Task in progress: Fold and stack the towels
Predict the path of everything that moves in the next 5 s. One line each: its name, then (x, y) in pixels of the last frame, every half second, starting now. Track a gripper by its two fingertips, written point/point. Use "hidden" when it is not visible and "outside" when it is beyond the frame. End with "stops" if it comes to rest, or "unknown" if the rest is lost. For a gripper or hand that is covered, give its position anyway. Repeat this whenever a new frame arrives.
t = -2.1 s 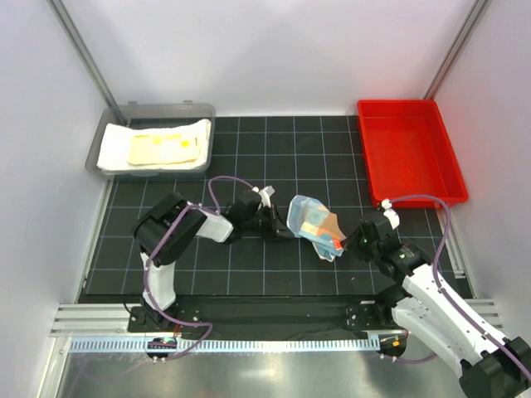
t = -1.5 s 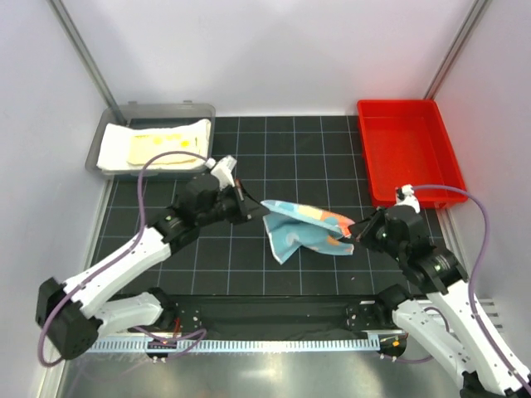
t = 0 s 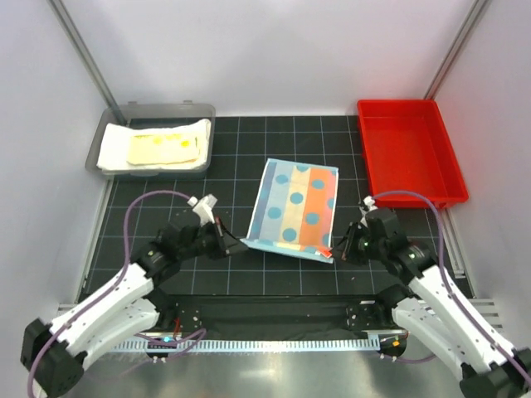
blue and orange polka-dot towel: (294, 211) (288, 197) (304, 225) (291, 198) (290, 188) (292, 184) (295, 189) (295, 192) stops
robot's left gripper: (245, 246)/(245, 245) (244, 194)/(244, 193) (236, 177)/(236, 177) (245, 125)/(245, 125) (248, 141)/(248, 141) (266, 187)/(266, 186) (267, 207)/(267, 207) (262, 216)/(262, 216) (261, 218)/(262, 218) stops
robot's right gripper: (331, 254)/(331, 254) (335, 190)/(336, 190) (369, 182)/(369, 182) (325, 123)/(325, 123) (309, 146)/(310, 146) (327, 176)/(327, 177) (334, 194)/(335, 194) (330, 212)/(335, 216) stops

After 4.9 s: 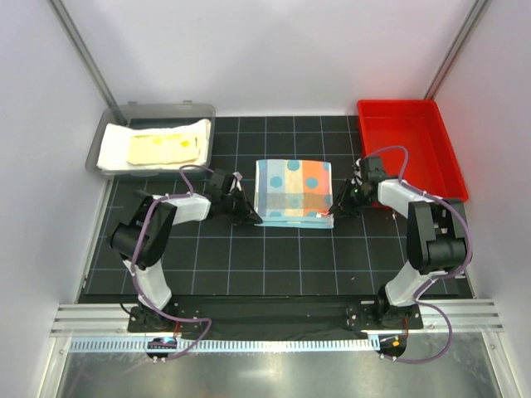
blue and orange polka-dot towel: (294, 193) (294, 194) (294, 194) (292, 195) (292, 195) (292, 195) (292, 195) (292, 195) (292, 198) (292, 202) (293, 207)
robot's right gripper: (329, 213)/(334, 216) (328, 215)/(333, 218) (330, 216)/(330, 216) (331, 210)/(331, 210) (330, 210)/(334, 212) (327, 214)/(332, 216) (327, 216)/(333, 217) (329, 218)/(329, 218) (329, 209)/(329, 209) (333, 228)/(333, 228) (332, 222)/(332, 222)

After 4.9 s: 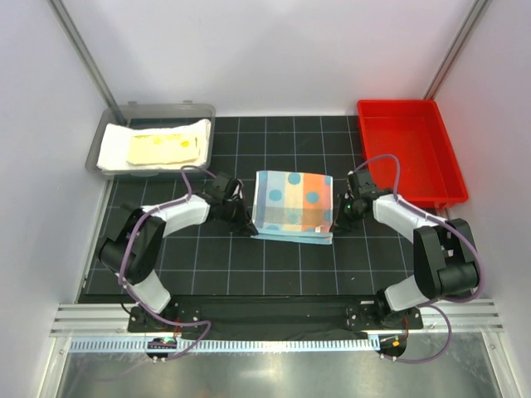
robot's left gripper: (256, 232)/(256, 232) (255, 224)/(255, 224) (252, 240)/(253, 240) (242, 235)/(255, 231) (264, 186)/(272, 184) (258, 178)/(268, 177) (255, 175)/(263, 176) (256, 176)/(261, 177) (260, 174)/(266, 175) (262, 174)/(266, 174) (262, 179)/(262, 179)
robot's right gripper: (332, 230)/(332, 230) (333, 225)/(333, 225) (331, 241)/(331, 241) (329, 232)/(341, 236) (320, 192)/(328, 194) (323, 180)/(335, 181) (323, 180)/(332, 180) (330, 183)/(331, 183) (330, 183)/(331, 183) (329, 183)/(330, 183) (332, 178)/(332, 178)

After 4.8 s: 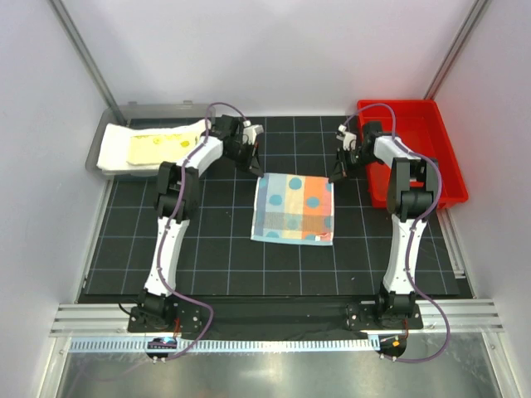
blue and orange polka-dot towel: (294, 209) (296, 206) (298, 211) (299, 218) (299, 220) (300, 222) (300, 222) (300, 223) stops
robot's left gripper: (264, 176)/(264, 176) (261, 170)/(261, 170) (261, 195)/(261, 195) (259, 209)/(259, 209) (261, 217)/(261, 217) (258, 229)/(261, 229) (260, 218)/(269, 219) (258, 233)/(266, 232) (262, 233)/(262, 233) (254, 236)/(267, 235) (247, 226)/(262, 224)
robot's right gripper: (330, 182)/(330, 182) (334, 173)/(334, 173) (339, 185)/(339, 185) (338, 208)/(339, 209) (341, 218)/(342, 218) (340, 228)/(344, 230) (340, 221)/(348, 226) (339, 235)/(346, 240) (341, 236)/(341, 236) (339, 241)/(345, 244) (329, 220)/(334, 224)

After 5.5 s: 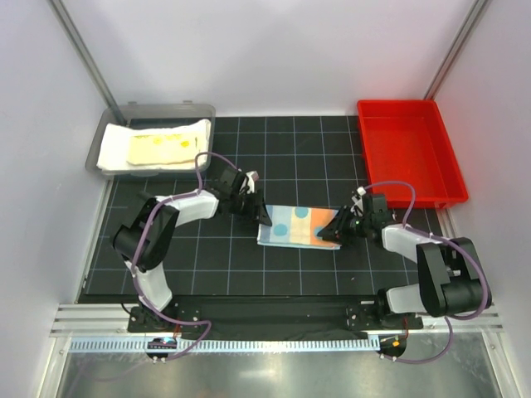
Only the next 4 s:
blue and orange polka-dot towel: (300, 227) (301, 226) (291, 219) (267, 193) (234, 151) (199, 136) (168, 138) (157, 143) (155, 144)
robot's left gripper: (261, 226)/(271, 224) (266, 225)/(266, 225) (259, 212)/(259, 212) (242, 177)/(242, 177) (204, 142)/(204, 142) (165, 131)/(166, 131) (133, 133)/(133, 132) (119, 145)/(134, 138) (183, 144)/(198, 138)
robot's right gripper: (319, 234)/(323, 237) (317, 214)/(334, 225) (320, 209)/(337, 220) (320, 208)/(338, 219) (319, 199)/(338, 211) (317, 198)/(336, 209) (316, 196)/(336, 207) (315, 198)/(335, 208) (313, 195)/(335, 203)

